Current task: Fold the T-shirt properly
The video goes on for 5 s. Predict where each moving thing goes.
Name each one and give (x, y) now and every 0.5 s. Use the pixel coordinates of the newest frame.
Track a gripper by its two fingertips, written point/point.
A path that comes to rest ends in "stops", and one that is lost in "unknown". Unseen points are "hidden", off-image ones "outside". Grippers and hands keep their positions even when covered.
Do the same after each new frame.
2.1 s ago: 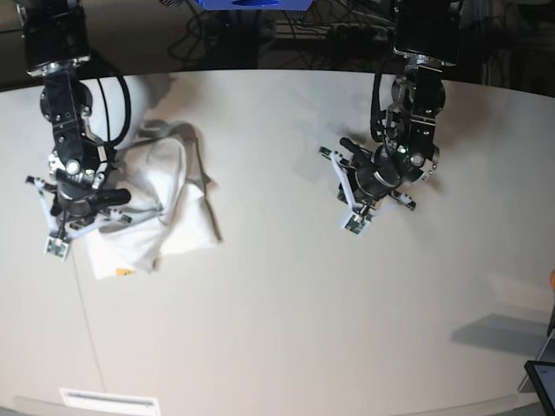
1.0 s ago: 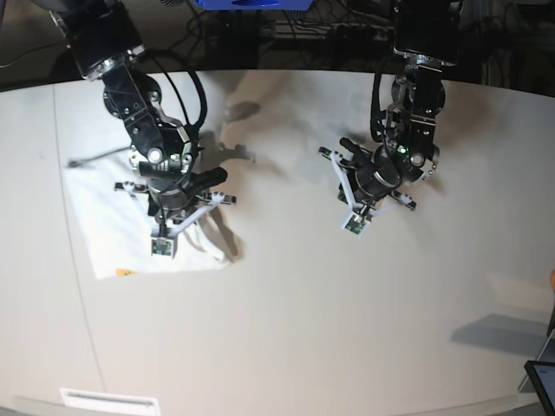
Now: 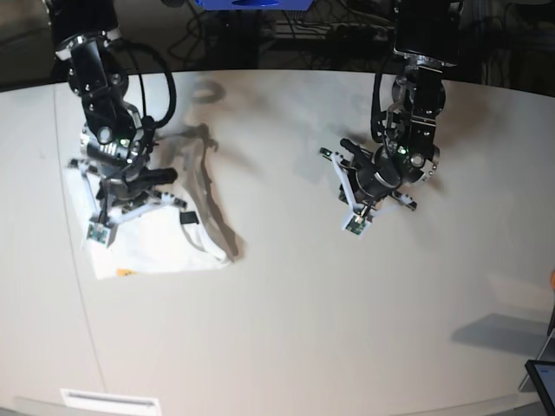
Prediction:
white T-shirt: (150, 207) (150, 207) (150, 207) (150, 207) (150, 207) (150, 207) (151, 207) (153, 207) (153, 207) (157, 209) (179, 216)
robot's left gripper: (344, 188)/(343, 188) (343, 188)/(343, 188) (344, 188)/(343, 188) (348, 203)/(348, 203) (238, 218)/(238, 218) (171, 212)/(171, 212) (174, 197)/(174, 197) (220, 191)/(220, 191) (198, 236)/(198, 236) (199, 190)/(199, 190) (240, 217)/(240, 217)
robot's right gripper: (135, 223)/(135, 223) (179, 172)/(178, 172) (207, 140)/(206, 140) (198, 150)/(197, 149) (128, 194)/(128, 194) (82, 205)/(81, 205) (82, 202)/(82, 202) (82, 202)/(81, 202) (80, 214)/(80, 214) (87, 195)/(87, 195) (134, 182)/(133, 182)

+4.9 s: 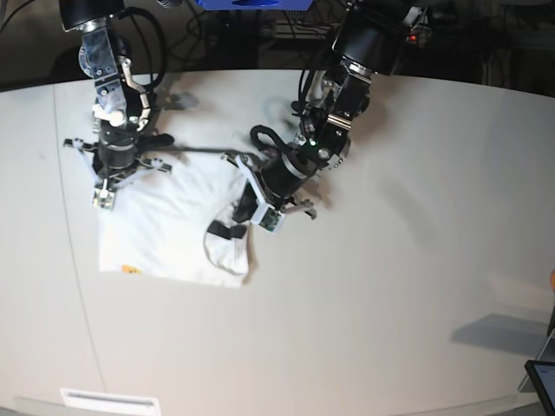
white T-shirt: (173, 214) (199, 225) (222, 219) (231, 213) (231, 213) (230, 218) (216, 244) (173, 270) (160, 270) (160, 266) (158, 257)
robot's left gripper: (234, 209)/(234, 209) (242, 252)/(242, 252) (208, 291)/(208, 291) (248, 339)/(248, 338) (398, 228)/(398, 228) (399, 184)/(399, 184) stops
robot's right gripper: (117, 184)/(116, 184) (173, 168)/(172, 168) (223, 158)/(223, 158) (214, 175)/(213, 175) (253, 208)/(252, 208) (236, 216)/(235, 216) (229, 243)/(229, 243) (175, 277)/(174, 277) (179, 287)/(179, 287) (126, 267)/(125, 267) (123, 244)/(123, 244)

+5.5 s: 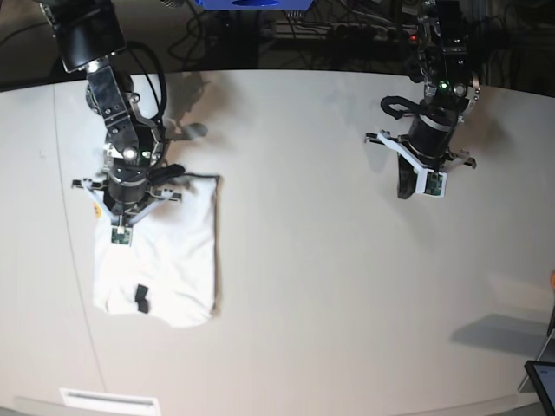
white T-shirt: (156, 248) (156, 248) (156, 248) (156, 245) (155, 235) (154, 223) (154, 219) (158, 213) (171, 207) (184, 201) (191, 192)
robot's left gripper: (399, 189)/(399, 189) (271, 228)/(270, 227) (208, 232)/(208, 232) (200, 218)/(200, 218) (206, 189)/(206, 189) (216, 166)/(216, 166) (170, 211)/(170, 211) (167, 218)/(167, 218) (172, 216)/(172, 216) (183, 202)/(183, 202) (190, 182)/(190, 182)
robot's right gripper: (128, 217)/(127, 217) (127, 214)/(127, 214) (127, 214)/(127, 214) (127, 212)/(127, 212) (124, 203)/(124, 203) (125, 189)/(124, 189) (126, 185)/(126, 185) (131, 177)/(130, 177) (160, 170)/(159, 170) (158, 165)/(158, 165) (163, 154)/(163, 154)

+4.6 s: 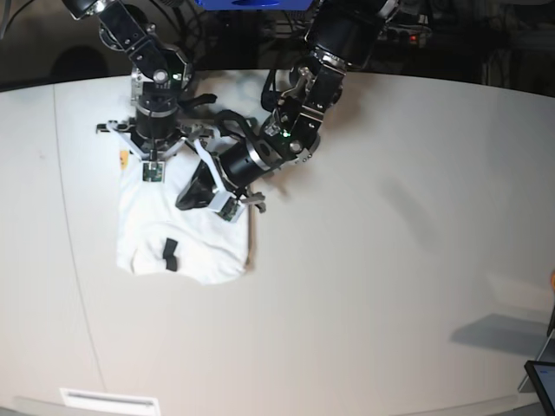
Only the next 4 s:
white T-shirt: (186, 200) (192, 191) (198, 182) stops
robot's left gripper: (183, 199)/(182, 199) (195, 173)/(195, 173) (208, 176)/(208, 176) (204, 192)/(204, 192) (234, 243)/(234, 242) (298, 223)/(297, 223) (335, 139)/(334, 139) (328, 43)/(328, 42) (329, 4)/(329, 4)
robot's right gripper: (158, 164)/(158, 163) (166, 153)/(165, 153) (173, 151)/(173, 151) (182, 145)/(181, 145) (149, 157)/(148, 157) (28, 188)/(27, 187) (2, 119)/(2, 118) (50, 19)/(50, 19) (99, 12)/(98, 12)

